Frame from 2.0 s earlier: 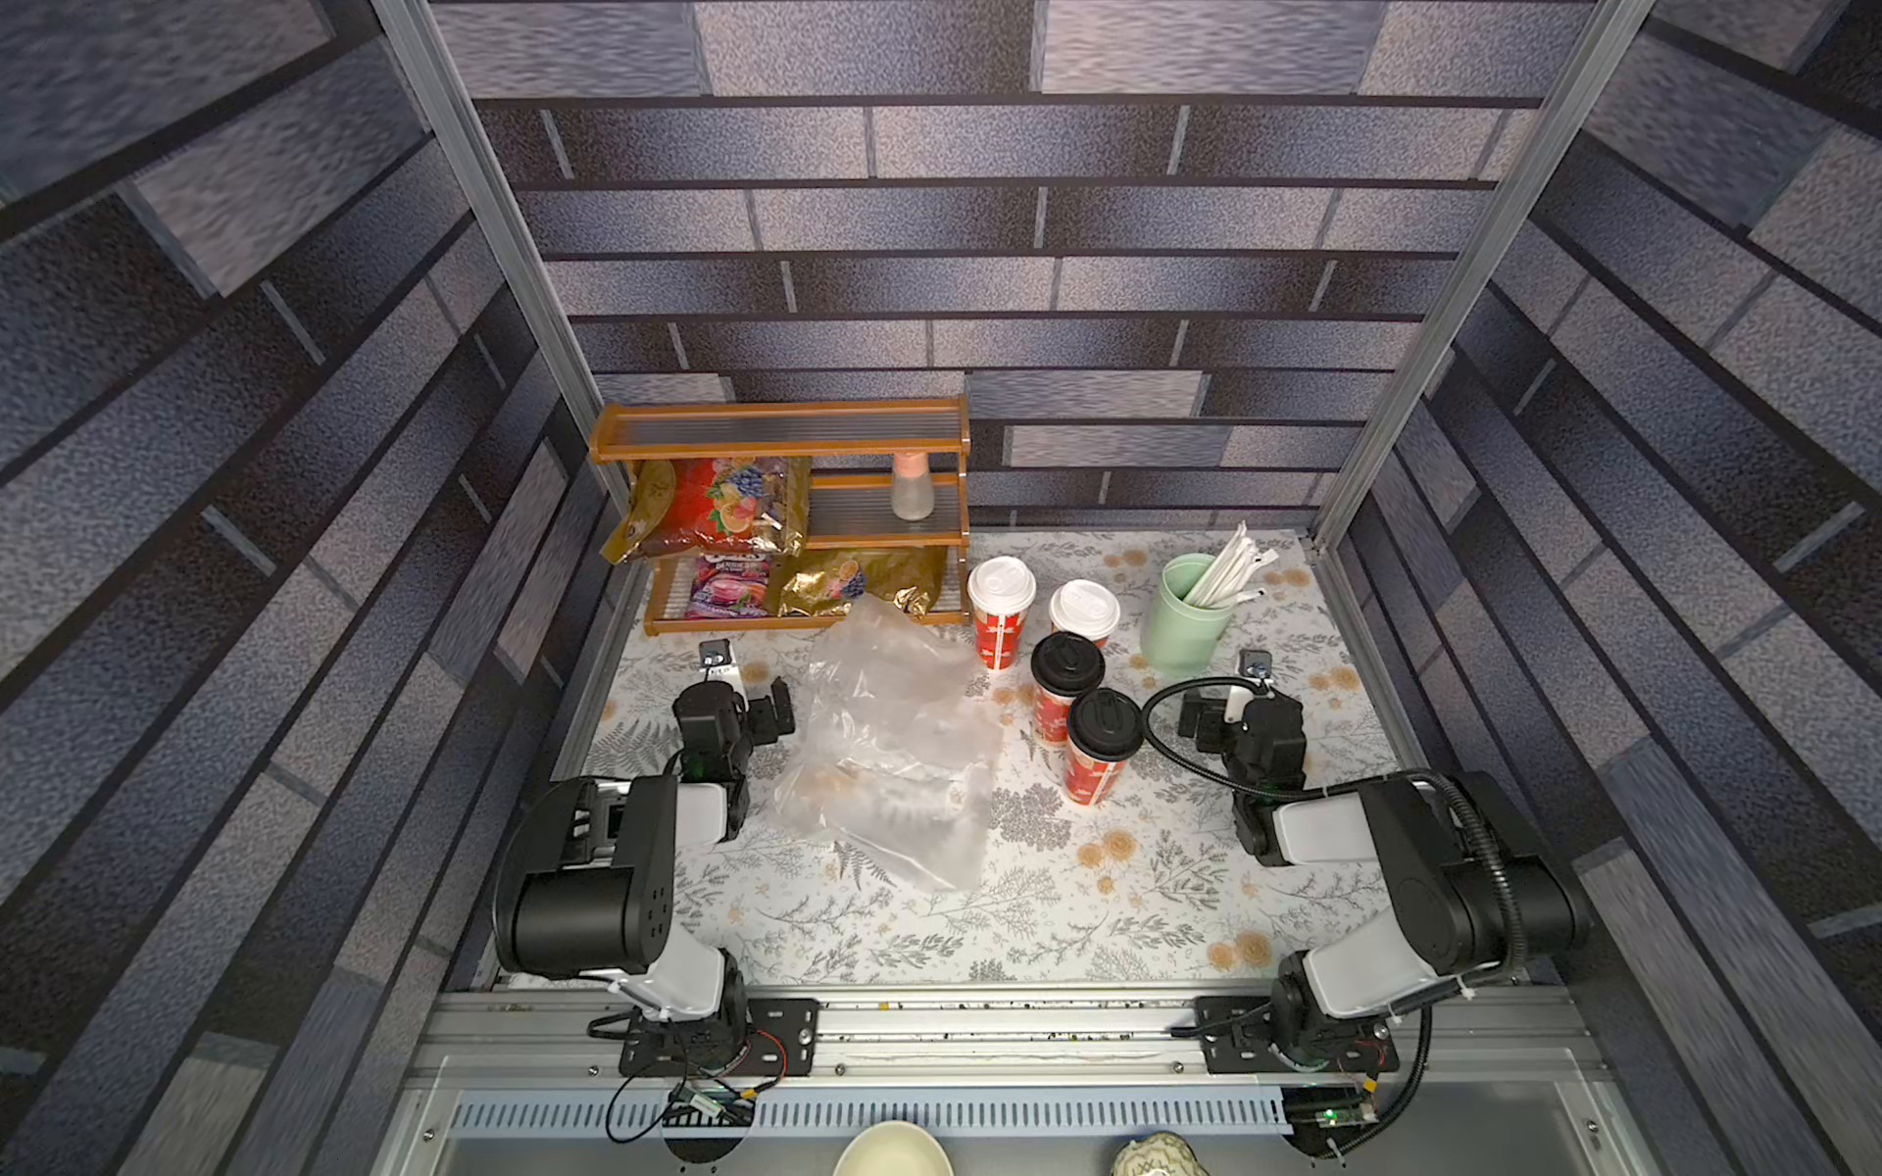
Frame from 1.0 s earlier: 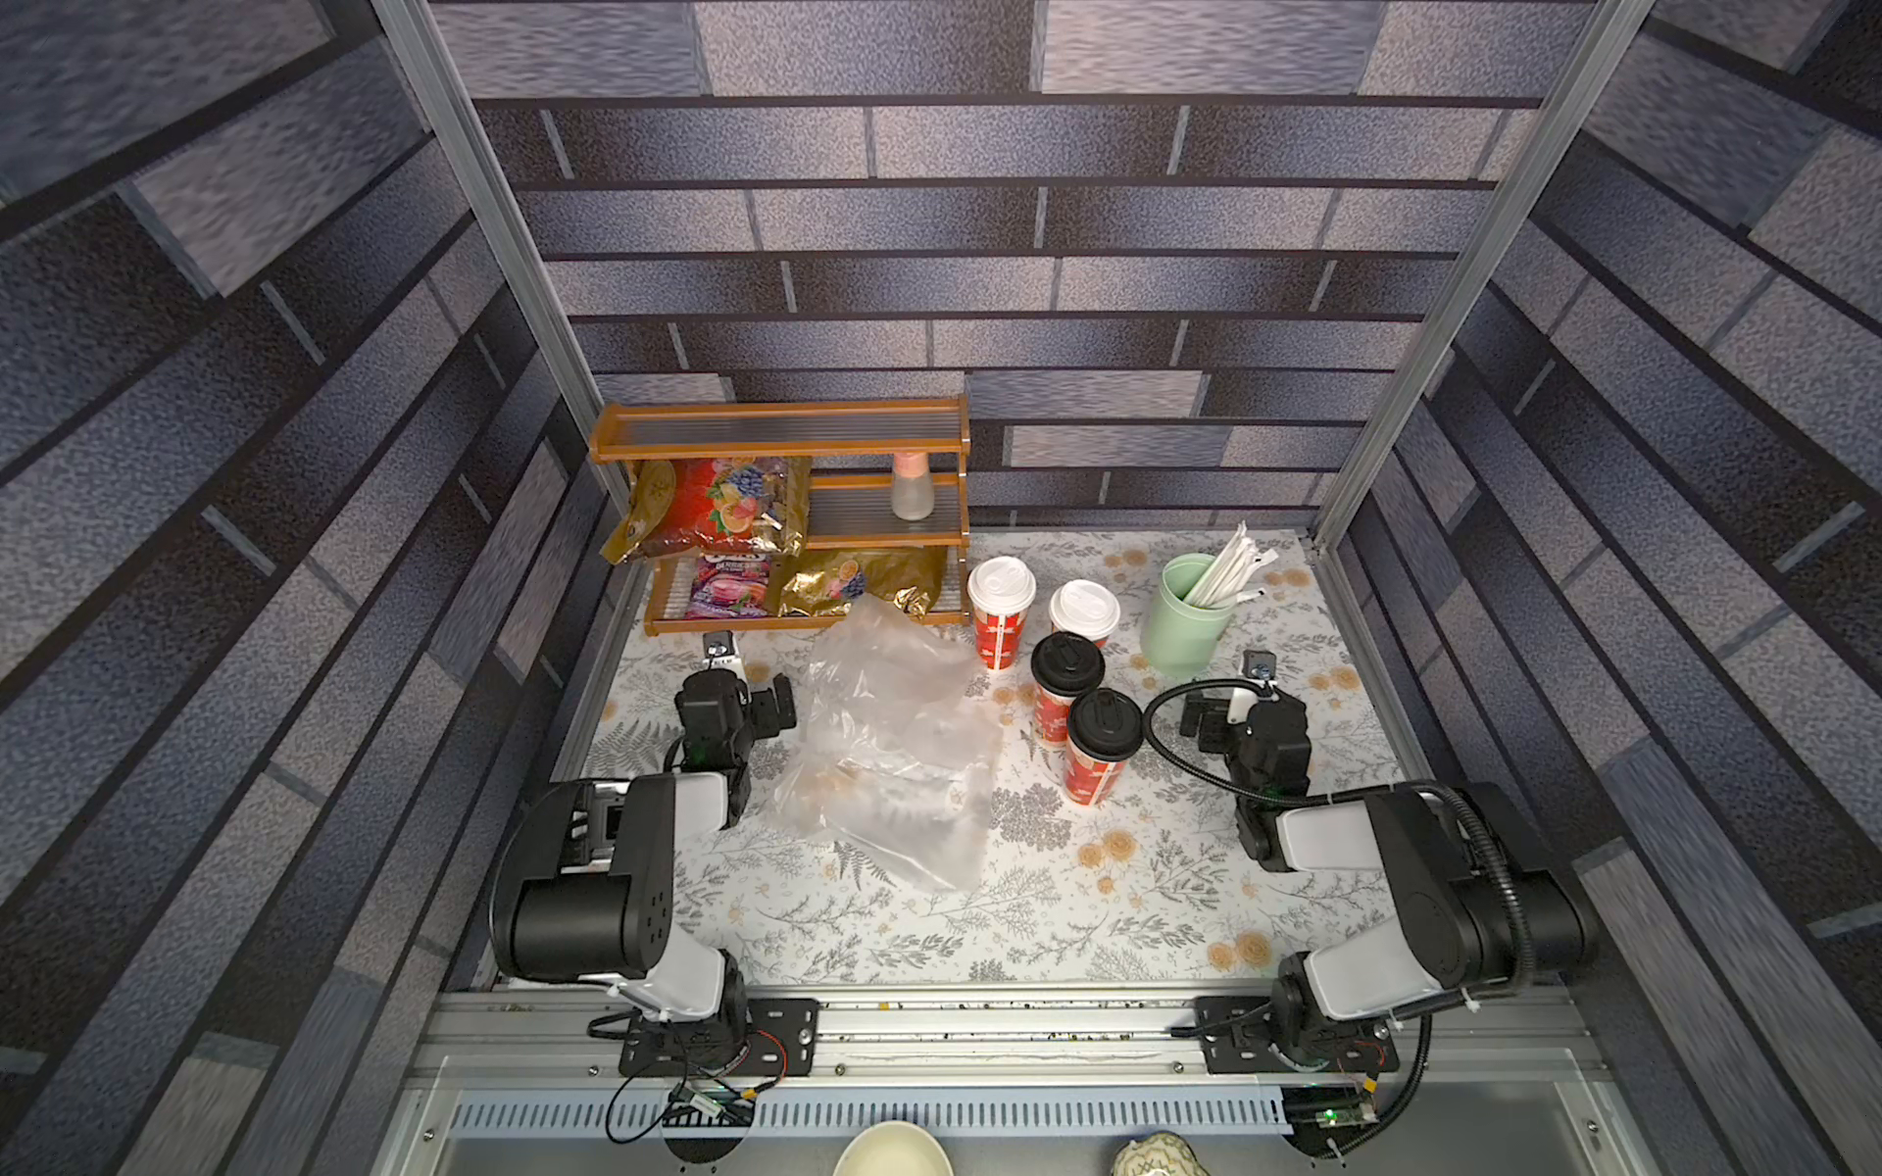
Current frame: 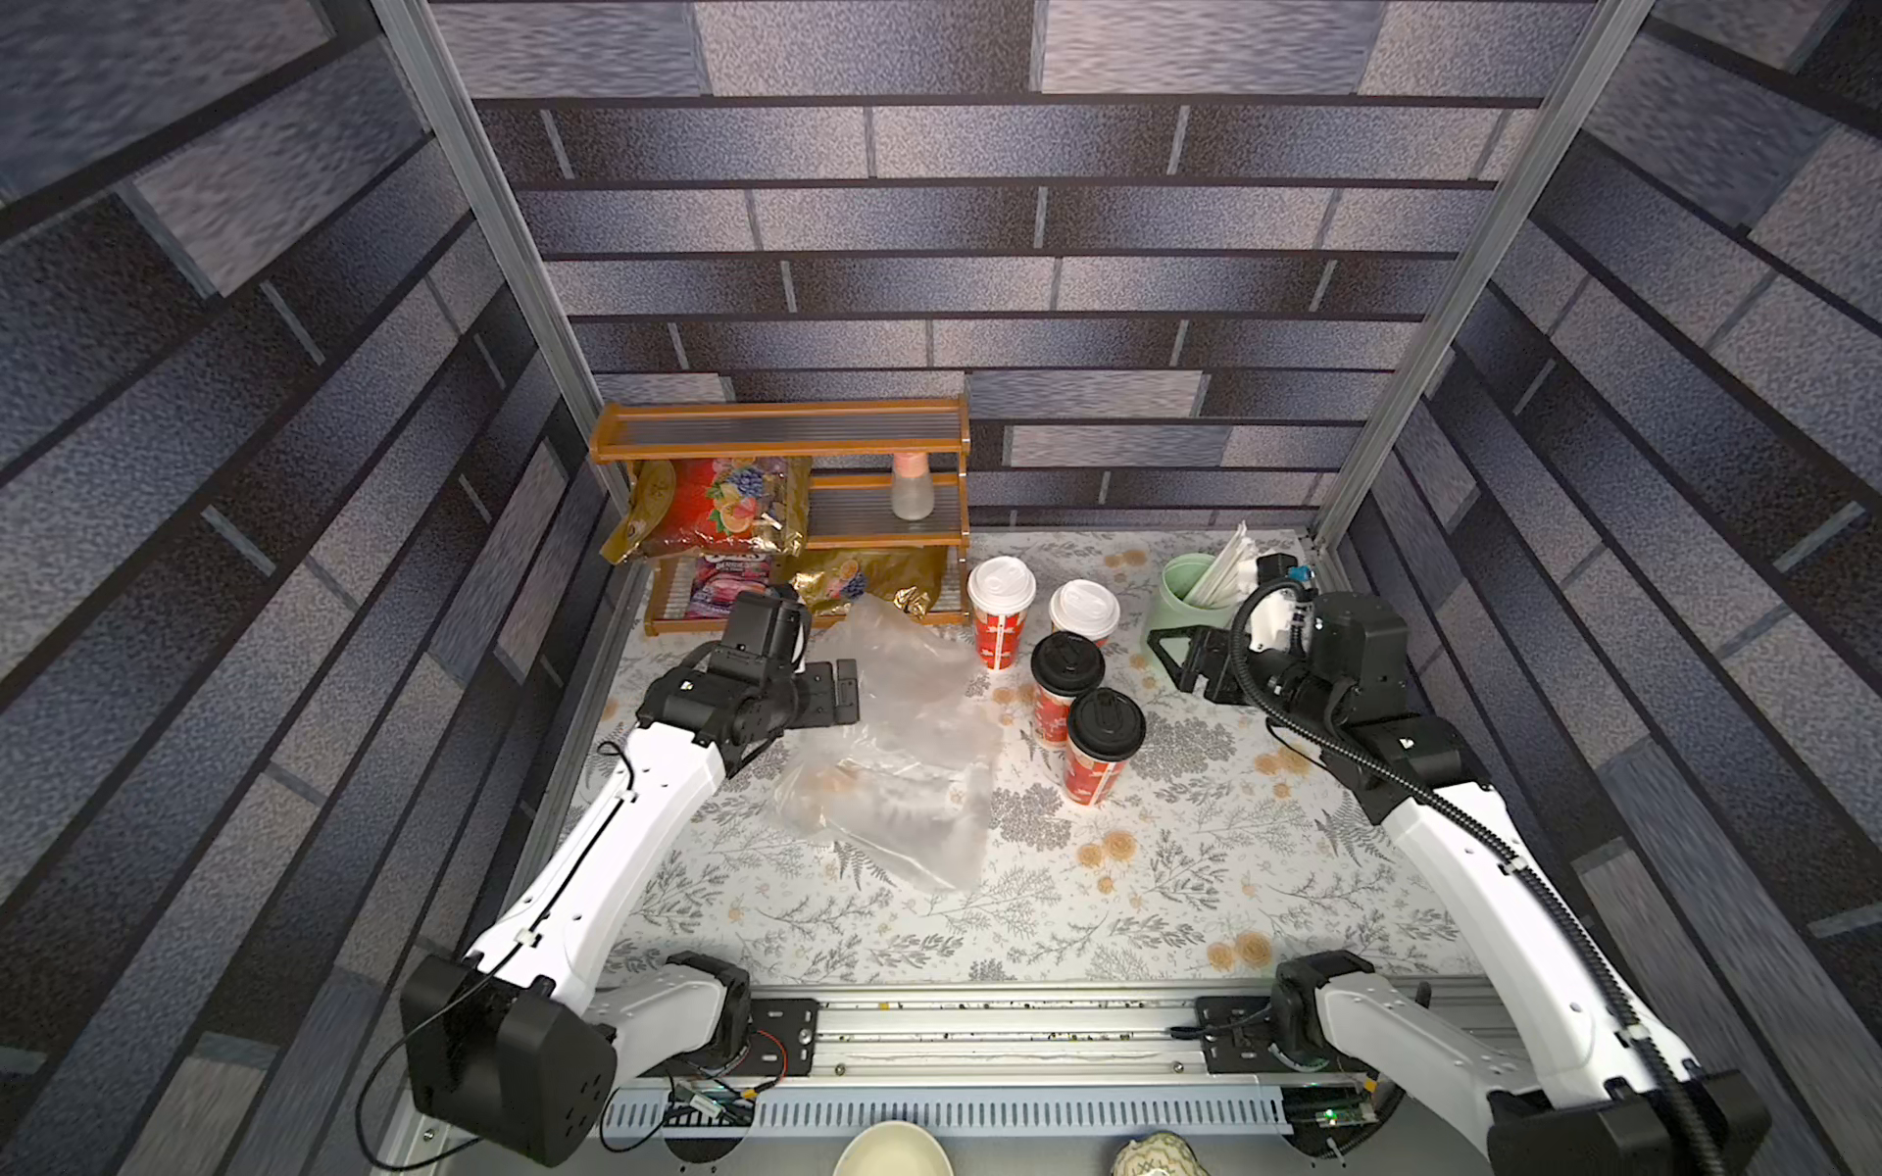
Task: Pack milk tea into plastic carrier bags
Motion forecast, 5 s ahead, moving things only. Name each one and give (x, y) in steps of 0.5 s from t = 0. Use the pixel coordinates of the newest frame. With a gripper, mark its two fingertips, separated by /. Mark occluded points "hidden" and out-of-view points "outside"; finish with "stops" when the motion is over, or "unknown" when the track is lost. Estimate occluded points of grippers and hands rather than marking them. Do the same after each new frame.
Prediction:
clear plastic carrier bag: (894, 700) (894, 700) (894, 700) (892, 701) (891, 703) (891, 703) (890, 702) (886, 698) (881, 672) (949, 596) (1163, 568)
left gripper: (856, 664)/(859, 720) (970, 735)/(968, 791) (947, 703)/(970, 759) (891, 682)/(913, 730) (832, 670)/(858, 705) (792, 678)/(829, 702) (781, 686)/(820, 706) (780, 687)/(819, 702) (789, 678)/(832, 686) (849, 672)/(892, 693) (983, 730)/(1011, 772)
right gripper: (1150, 635)/(1179, 688) (1082, 659)/(1106, 706) (1064, 726)/(1091, 770) (1019, 724)/(1054, 762) (967, 704)/(1009, 744) (920, 670)/(961, 722) (898, 673)/(930, 720) (893, 678)/(911, 712) (905, 638)/(913, 657) (1002, 557)/(1007, 572) (1193, 566)/(1197, 581)

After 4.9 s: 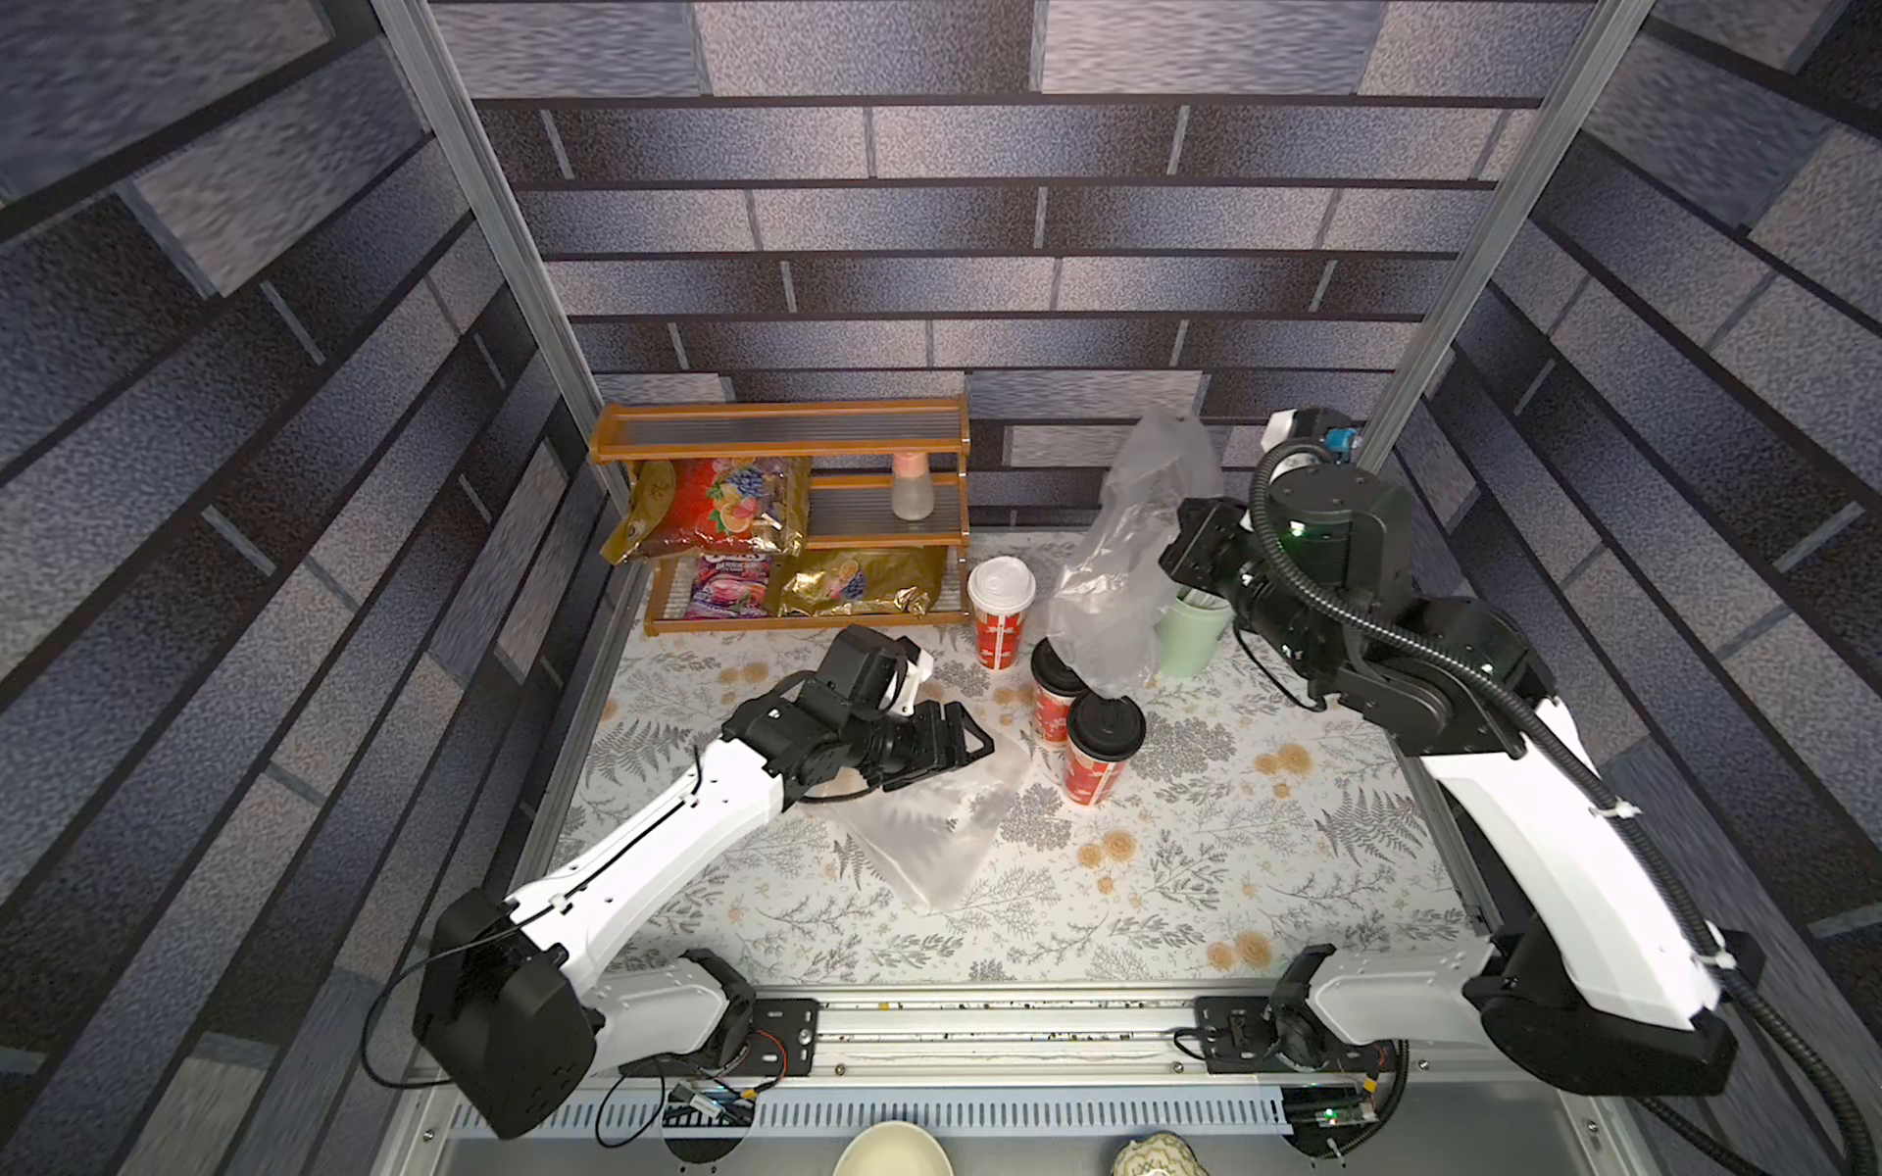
clear plastic carrier bag: (1126, 553) (1265, 612) (1221, 618) (1128, 603) (1001, 604) (928, 656) (924, 705) (933, 709) stops
clear plastic carrier bag: (920, 806) (923, 808) (880, 789) (814, 757) (760, 733) (740, 728) stops
left gripper: (962, 709)/(994, 747) (1044, 791)/(1059, 841) (950, 747)/(964, 794) (824, 688)/(843, 729) (758, 620)/(776, 655) (773, 587)/(792, 622) (836, 603)/(856, 646) (893, 639)/(910, 690) (885, 644)/(901, 694) (872, 654)/(882, 679) (878, 667)/(882, 676)
right gripper: (1162, 553)/(1165, 567) (1279, 603)/(1285, 617) (1225, 577)/(1230, 591) (1133, 528)/(1139, 540) (1019, 532)/(1023, 543) (941, 592)/(944, 603) (914, 642)/(917, 650) (913, 646)/(916, 654) (929, 653)/(932, 663) (980, 670)/(980, 684) (1005, 681)/(1002, 696)

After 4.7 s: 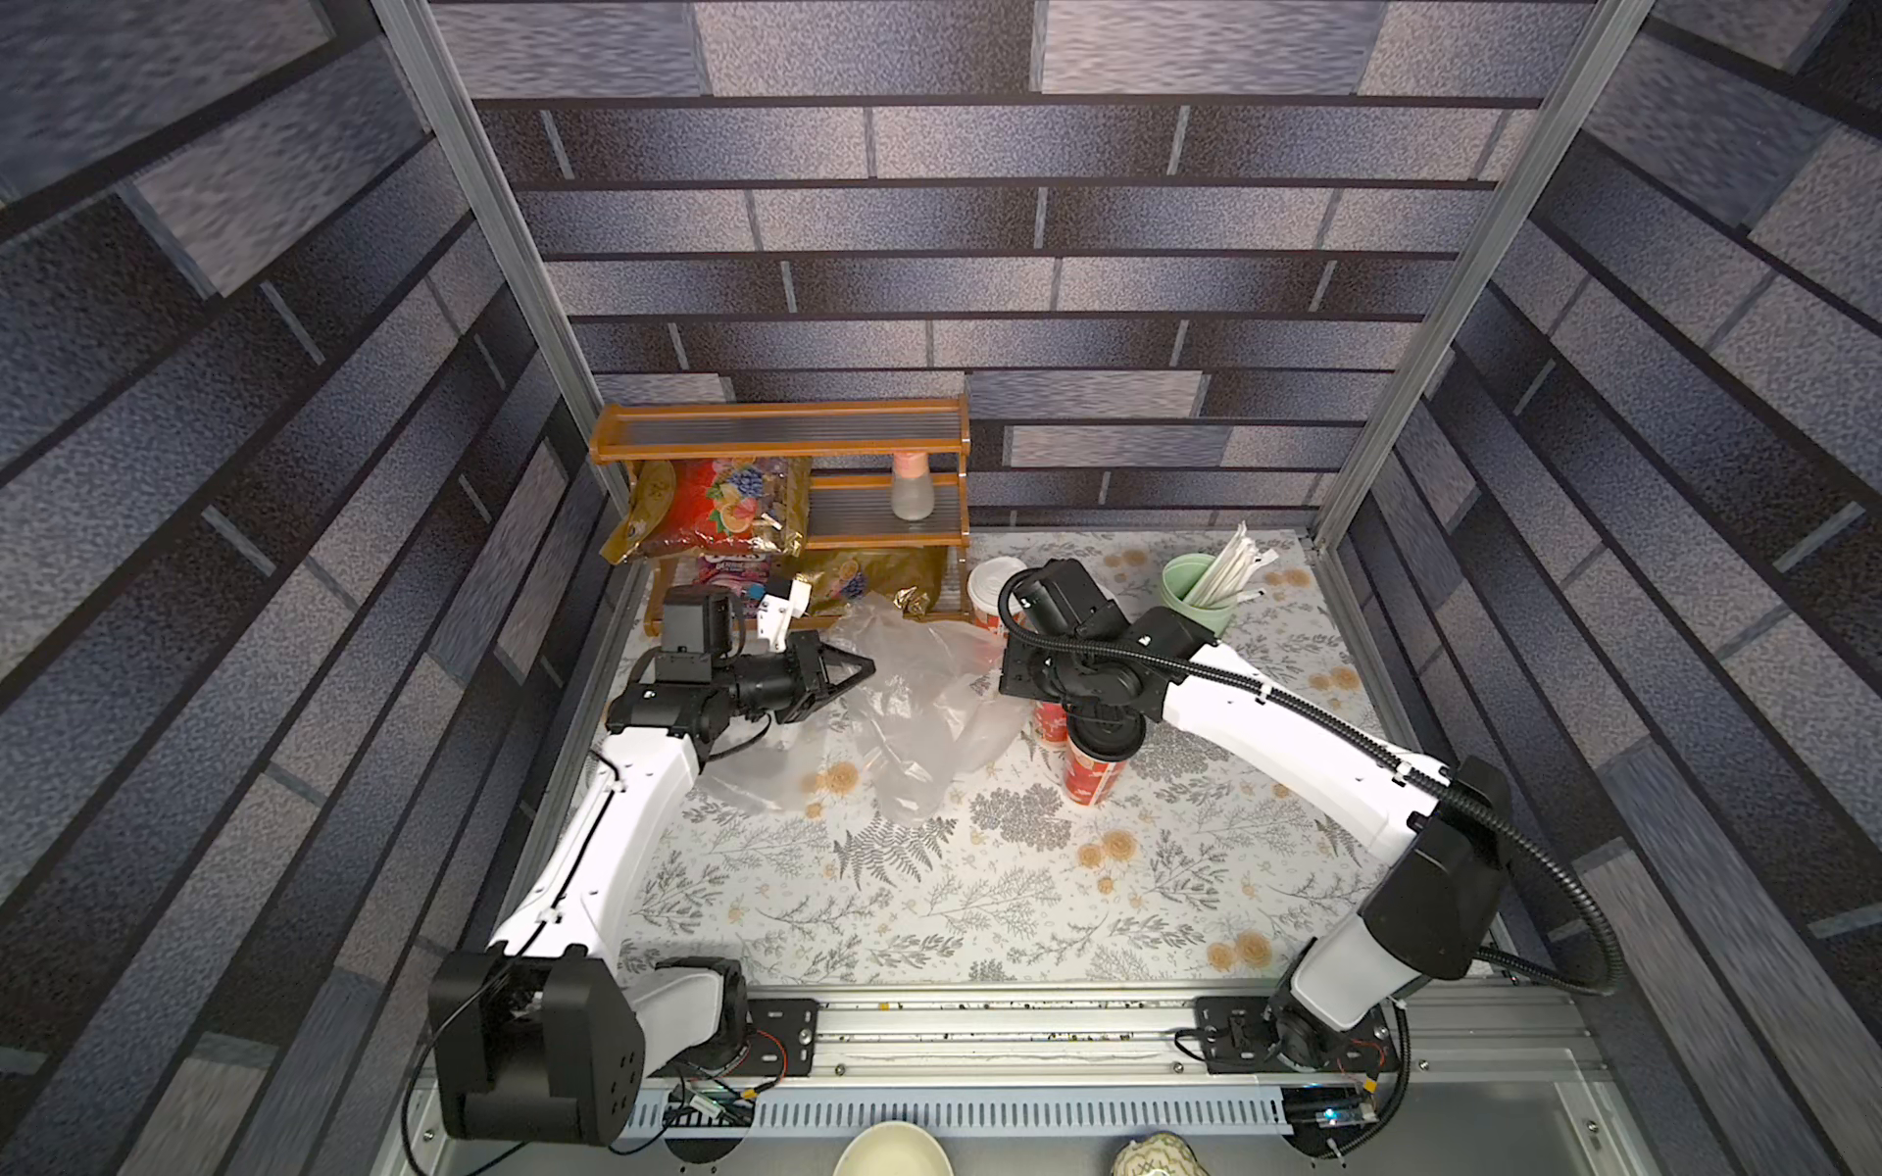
clear plastic carrier bag: (923, 706) (950, 714) (937, 718) (932, 727) (939, 737) (948, 736) (959, 731) (957, 725) (953, 721) (950, 713) (962, 702)
left gripper: (870, 661)/(876, 670) (882, 670)/(885, 679) (897, 628)/(902, 666) (918, 609)/(922, 663) (935, 624)/(938, 675) (933, 639)/(938, 686) (924, 645)/(930, 693) (903, 653)/(909, 707) (878, 660)/(893, 718) (864, 654)/(879, 709) (876, 655)/(890, 677)
right gripper: (1003, 676)/(1000, 691) (1006, 685)/(1003, 700) (973, 683)/(973, 696) (948, 675)/(951, 687) (942, 665)/(945, 677) (945, 667)/(948, 678) (964, 674)/(965, 688) (975, 676)/(975, 689) (976, 676)/(976, 688) (988, 671)/(988, 686) (1024, 666)/(1026, 680)

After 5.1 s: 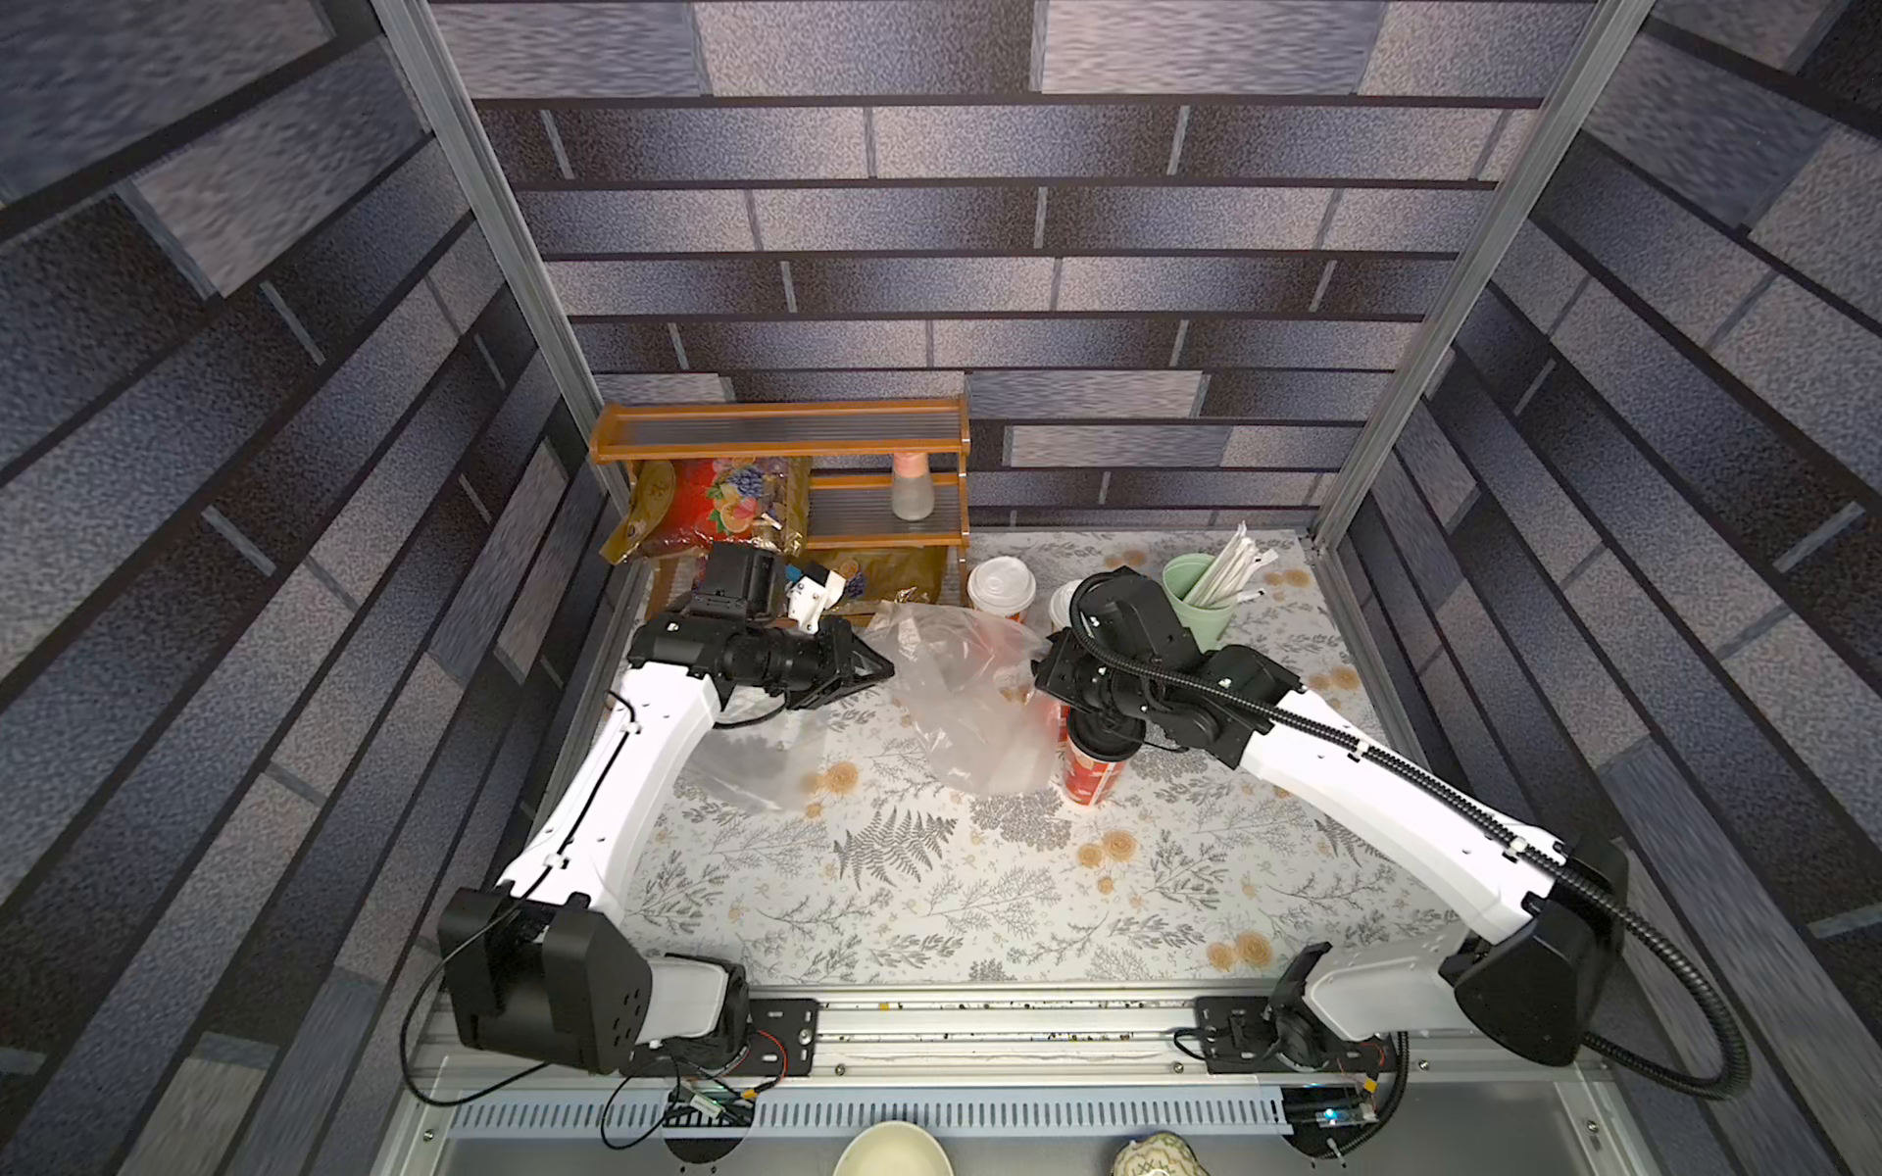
left gripper: (879, 656)/(894, 670) (919, 630)/(930, 672) (942, 629)/(950, 682) (954, 644)/(961, 697) (954, 653)/(962, 702) (935, 653)/(947, 694) (923, 655)/(937, 688) (929, 658)/(935, 710) (870, 656)/(879, 703) (903, 664)/(909, 714) (906, 659)/(912, 709)
right gripper: (1032, 664)/(1035, 679) (990, 681)/(993, 694) (975, 686)/(978, 697) (978, 682)/(981, 693) (983, 681)/(986, 692) (994, 685)/(997, 697) (1007, 688)/(1010, 700) (1020, 688)/(1020, 702) (1044, 676)/(1047, 697) (1029, 673)/(1026, 700) (1056, 632)/(1053, 691)

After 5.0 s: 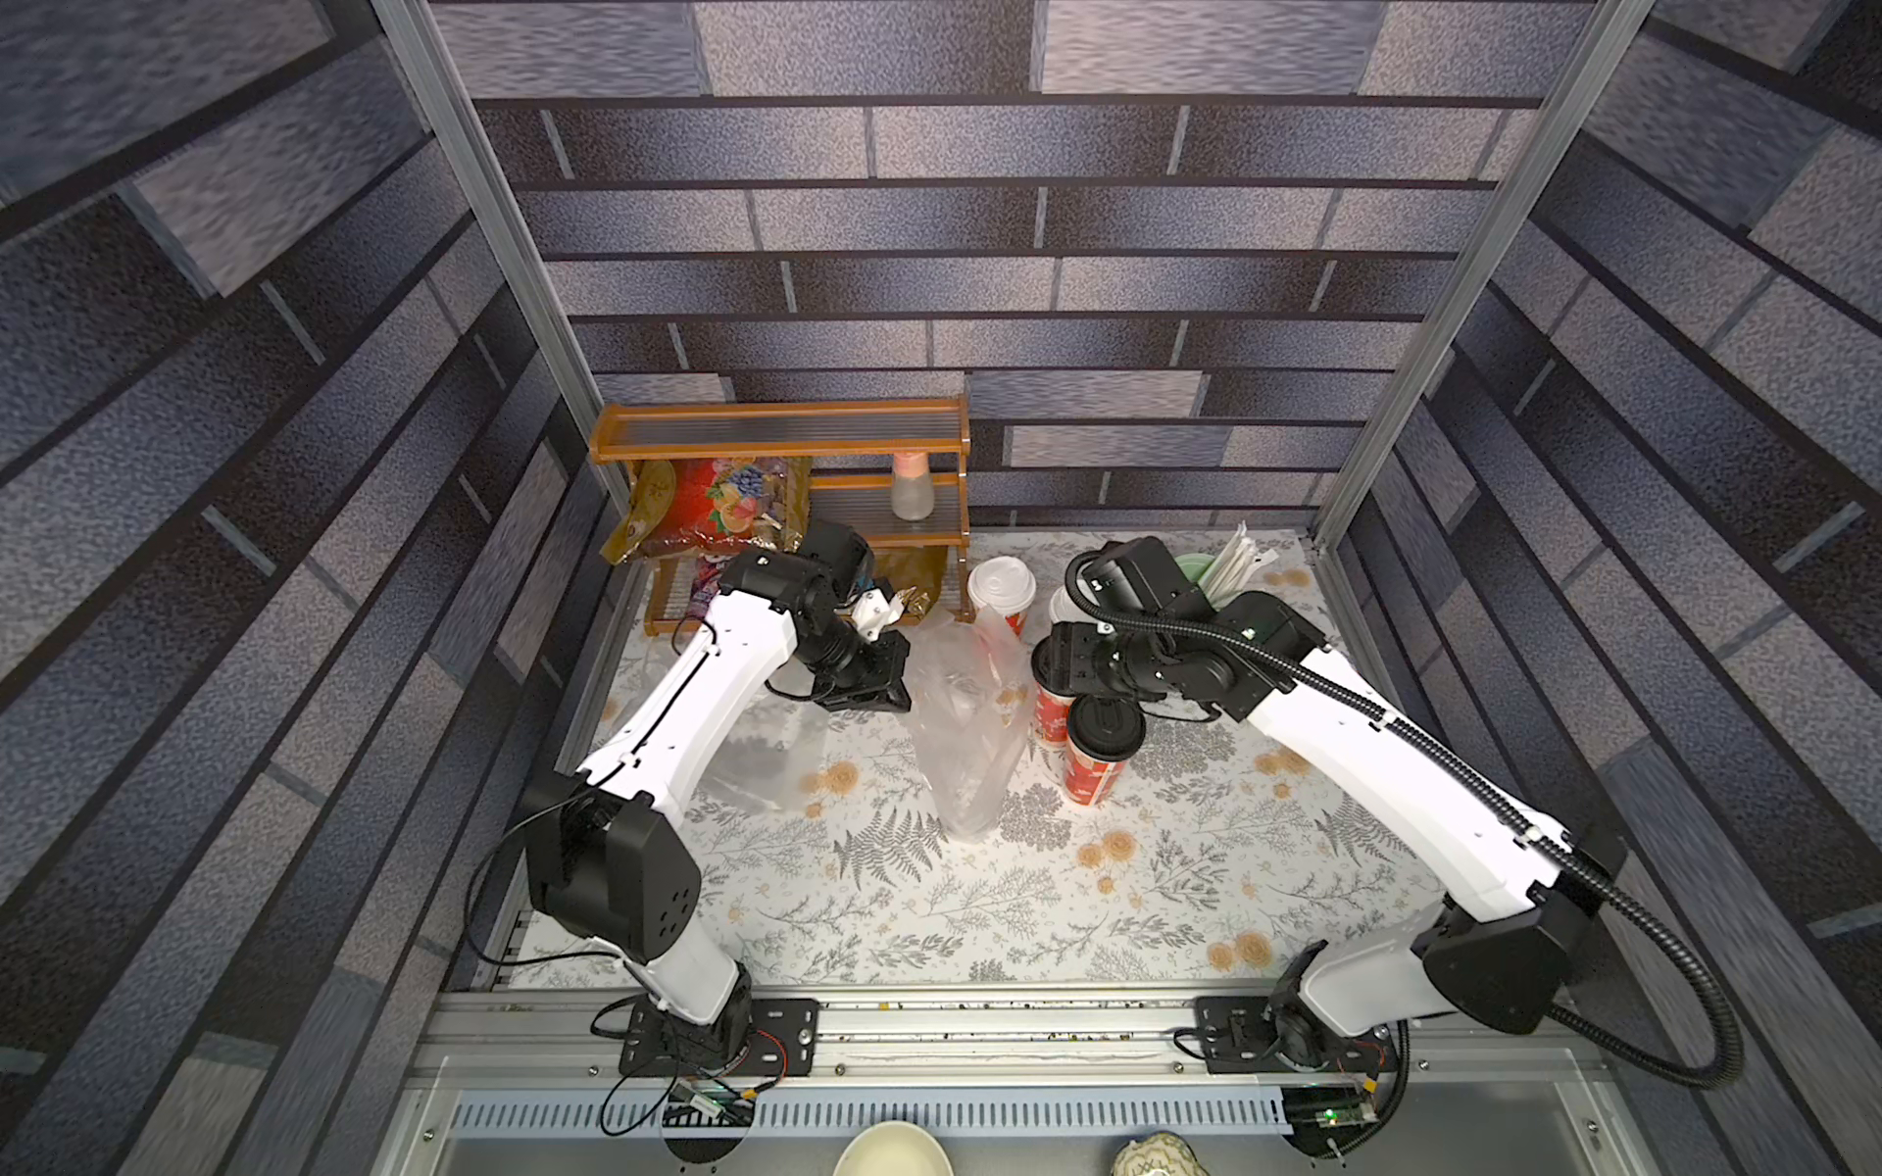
right gripper: (1056, 632)/(1053, 691) (1075, 666)/(1070, 728) (1072, 680)/(1069, 740) (1070, 677)/(1067, 736) (1081, 679)/(1075, 740) (1079, 686)/(1073, 744) (1080, 688)/(1074, 744) (1082, 691)/(1079, 747) (1079, 691)/(1076, 747) (1076, 691)/(1076, 747) (1085, 673)/(1085, 731)

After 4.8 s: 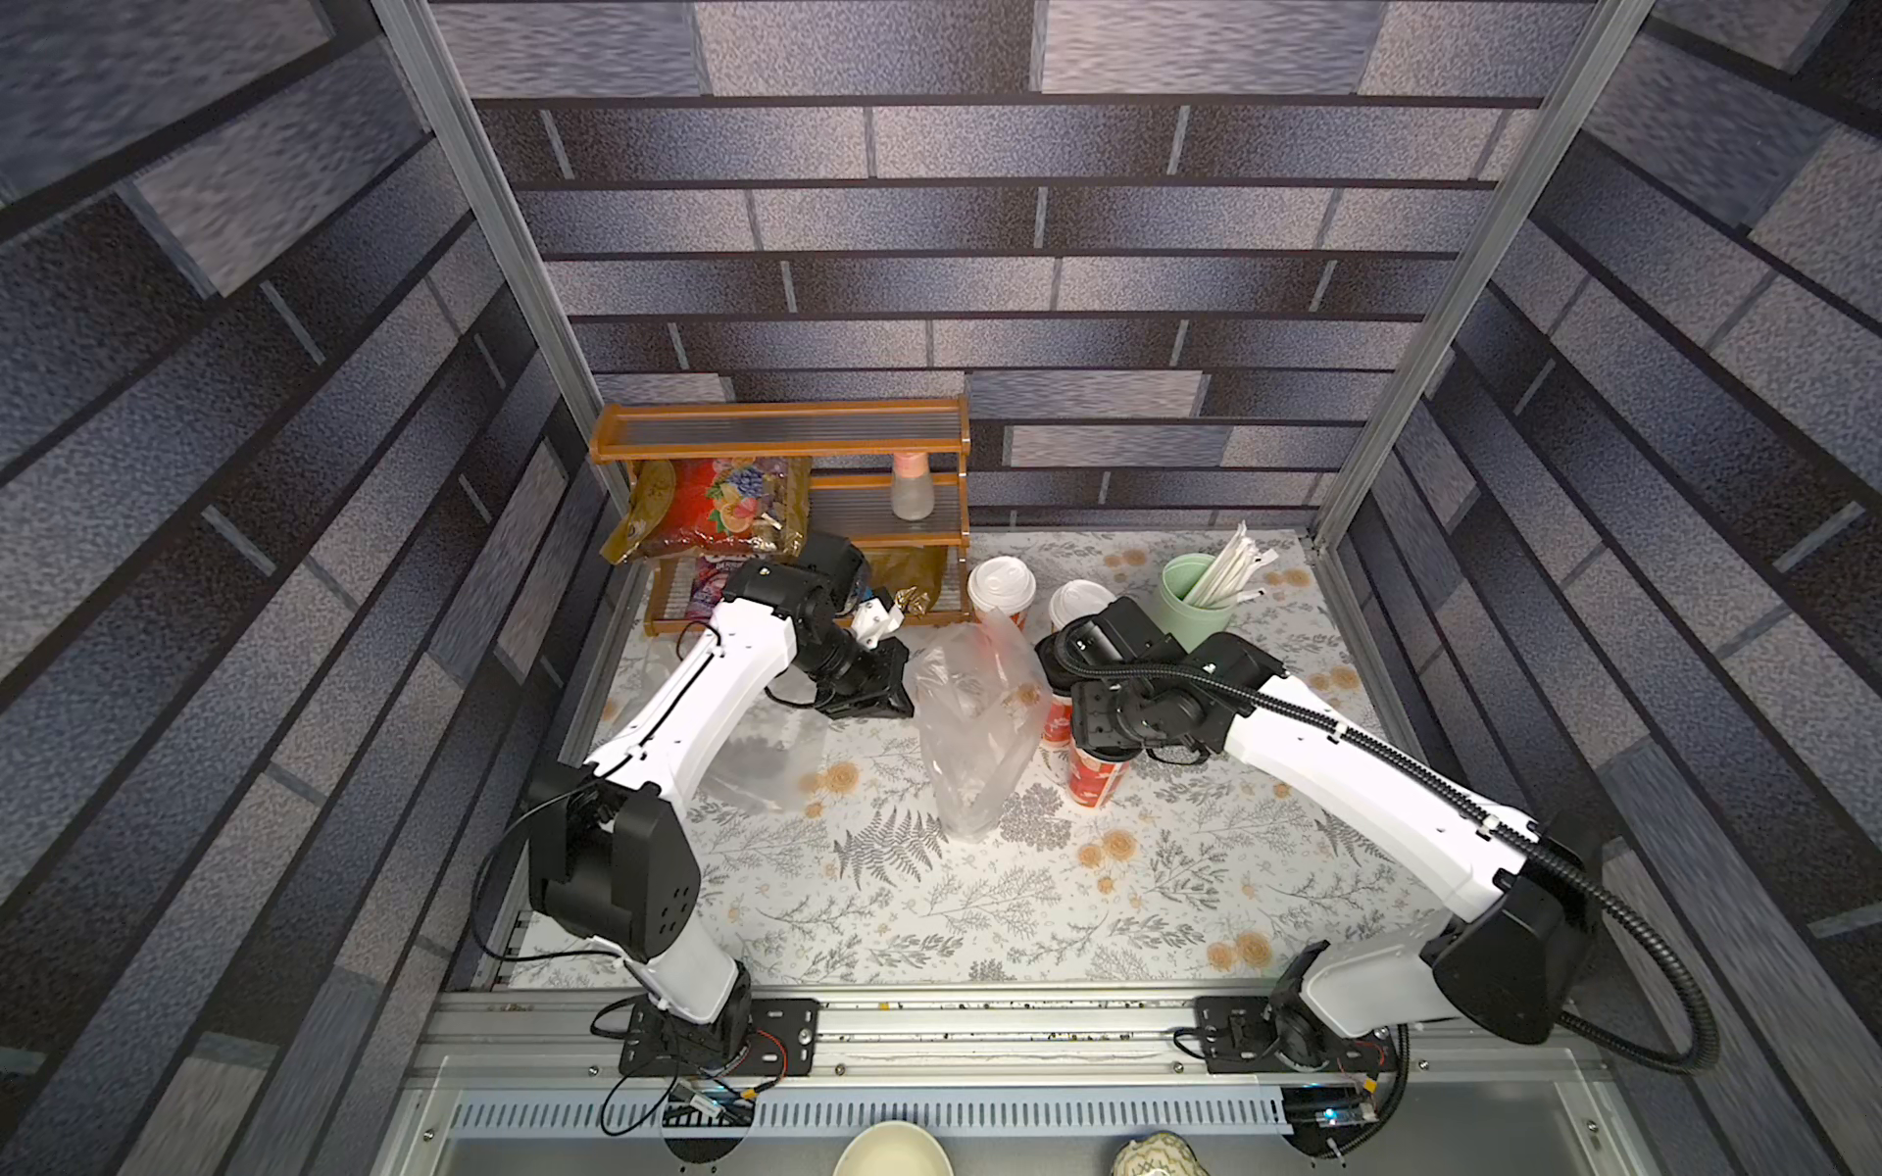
red cup with black lid: (1100, 750) (1117, 697) (1107, 644) (1067, 625) (1027, 625) (1001, 629) (988, 648) (983, 661) (974, 669) stops
right gripper: (1076, 691)/(1076, 747) (1104, 638)/(1104, 698) (1106, 582)/(1107, 647) (1077, 555)/(1083, 626) (1032, 553)/(1038, 622) (990, 560)/(994, 624) (964, 583)/(967, 645) (953, 604)/(956, 663) (942, 613)/(945, 672) (936, 604)/(938, 662) (984, 594)/(985, 654)

